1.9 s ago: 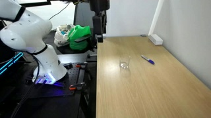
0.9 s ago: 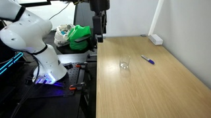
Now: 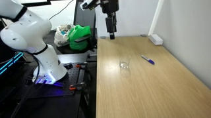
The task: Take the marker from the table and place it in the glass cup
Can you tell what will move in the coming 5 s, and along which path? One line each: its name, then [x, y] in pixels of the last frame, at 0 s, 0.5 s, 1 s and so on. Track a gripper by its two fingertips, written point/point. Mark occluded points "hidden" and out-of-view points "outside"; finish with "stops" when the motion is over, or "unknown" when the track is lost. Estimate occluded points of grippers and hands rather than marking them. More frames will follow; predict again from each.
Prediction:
gripper: [114, 39]/[115, 32] [117, 39]/[119, 32] [118, 39]/[122, 32] [121, 39]/[125, 32] [122, 40]/[126, 32] [127, 39]/[133, 31] [129, 42]/[135, 34] [132, 40]/[137, 32] [135, 40]/[140, 33] [141, 43]/[147, 36] [146, 49]/[152, 43]

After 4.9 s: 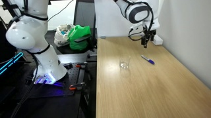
marker with blue cap: [148, 60] [148, 60] [148, 60] [148, 60] [148, 60] [148, 60] [148, 60] [148, 60] [149, 59] [150, 57] [152, 53]
gripper: [146, 47]/[152, 41] [146, 54]/[152, 49] [146, 58]/[152, 53] [146, 60]/[151, 54] [146, 60]/[151, 55] [146, 60]/[152, 55] [147, 60]/[152, 55] [147, 61]/[152, 56] [149, 61]/[151, 59] [150, 60]/[151, 59] [153, 54]/[154, 53]

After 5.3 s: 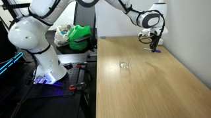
marker with blue cap: [153, 50] [154, 47] [156, 44] [157, 41] [154, 37] [152, 37] [152, 38] [152, 38] [151, 38] [151, 38] [148, 38]
gripper: [153, 52]/[154, 50] [154, 48]/[155, 47] [155, 45]/[156, 44] [157, 42]/[158, 40] [154, 38]/[156, 37] [152, 39]/[153, 37] [151, 39]/[153, 37] [151, 39]/[153, 37] [151, 39]/[153, 38] [151, 39]/[153, 38] [148, 39]/[150, 38]

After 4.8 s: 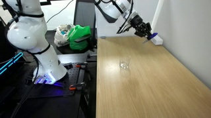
marker with blue cap: [150, 38] [145, 38] [141, 38] [133, 44] [128, 47] [127, 49] [126, 52] [128, 53] [127, 58] [125, 61] [125, 61]
gripper: [150, 39]/[152, 37] [144, 40]/[147, 38] [139, 40]/[142, 39] [132, 45]/[135, 44] [127, 49]/[130, 47] [125, 51]/[128, 50] [124, 53]/[127, 53] [126, 54]/[129, 53] [128, 55]/[131, 53] [126, 54]/[133, 51] [127, 49]/[137, 44]

